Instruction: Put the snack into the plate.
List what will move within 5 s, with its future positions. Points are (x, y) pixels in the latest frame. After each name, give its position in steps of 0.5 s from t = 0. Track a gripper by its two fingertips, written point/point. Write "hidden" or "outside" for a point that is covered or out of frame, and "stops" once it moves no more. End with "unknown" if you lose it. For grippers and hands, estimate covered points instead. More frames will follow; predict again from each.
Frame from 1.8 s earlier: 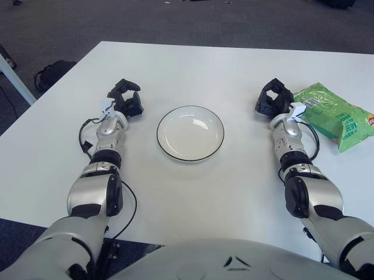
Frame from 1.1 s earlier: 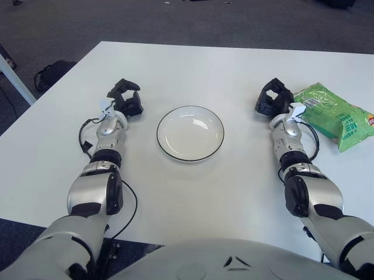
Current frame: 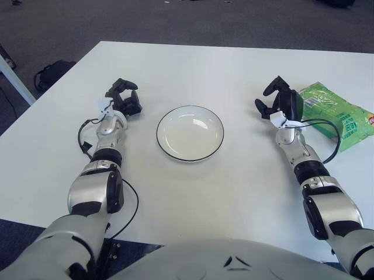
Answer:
green snack bag: (332, 114) (332, 114) (332, 114) (332, 114) (332, 114) (332, 114) (335, 112) (337, 109) (325, 106) (306, 103) (298, 103)
left gripper: (134, 91)/(137, 88) (134, 91)/(137, 88) (134, 91)/(138, 88) (136, 92)/(139, 89) (138, 93)/(141, 90) (141, 95)/(143, 91) (145, 97)/(146, 93) (147, 99)/(149, 94) stops
right gripper: (256, 100)/(264, 94) (255, 102)/(268, 91) (264, 100)/(280, 76) (282, 99)/(300, 68) (298, 100)/(319, 69) (313, 102)/(337, 78) (321, 112)/(342, 88) (324, 118)/(341, 95) (312, 105)/(326, 90) (295, 102)/(304, 84) (290, 104)/(293, 85)

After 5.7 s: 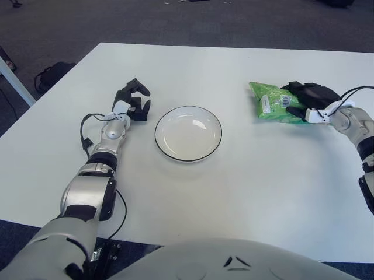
green snack bag: (291, 105) (290, 105) (290, 105) (290, 105) (290, 105) (290, 105) (288, 103) (286, 102) (286, 102) (287, 100) (272, 93)
right gripper: (286, 108)/(281, 89) (286, 108)/(281, 87) (288, 102)/(282, 81) (289, 95)/(282, 72) (289, 96)/(285, 74) (289, 102)/(287, 82) (286, 109)/(280, 87) (284, 112)/(276, 89) (282, 111)/(278, 88) (284, 110)/(280, 87) (271, 103)/(265, 80)

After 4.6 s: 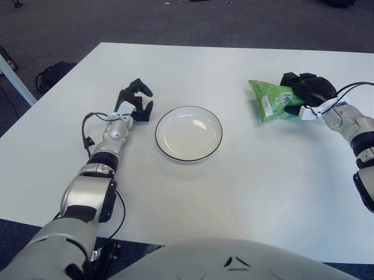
green snack bag: (288, 100) (268, 92) (249, 83) (230, 75) (217, 91) (203, 106) (194, 116) (192, 119) (191, 121) stops
right gripper: (285, 109)/(280, 87) (267, 101)/(262, 78) (250, 94)/(243, 69) (233, 86)/(224, 60) (223, 99)/(210, 77) (213, 111)/(196, 95) (208, 119)/(188, 105) (209, 127)/(183, 107) (210, 133)/(172, 101) (216, 125)/(172, 85) (231, 116)/(186, 73)

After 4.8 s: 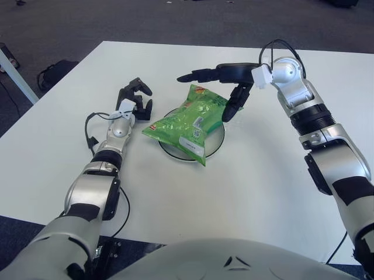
left gripper: (151, 100)/(151, 95) (151, 101)/(151, 97) (153, 101)/(153, 97) (151, 102)/(151, 98) (146, 100)/(147, 96) (141, 98)/(143, 94) (137, 95)/(139, 92) (135, 93)/(138, 90) stops
right gripper: (224, 121)/(177, 79) (242, 110)/(200, 65) (244, 104)/(214, 58) (248, 87)/(241, 46) (253, 69)/(250, 54) (253, 73)/(257, 71) (250, 93)/(261, 92) (246, 97)/(258, 97) (248, 100)/(256, 101) (251, 101)/(257, 102) (253, 96)/(257, 94)

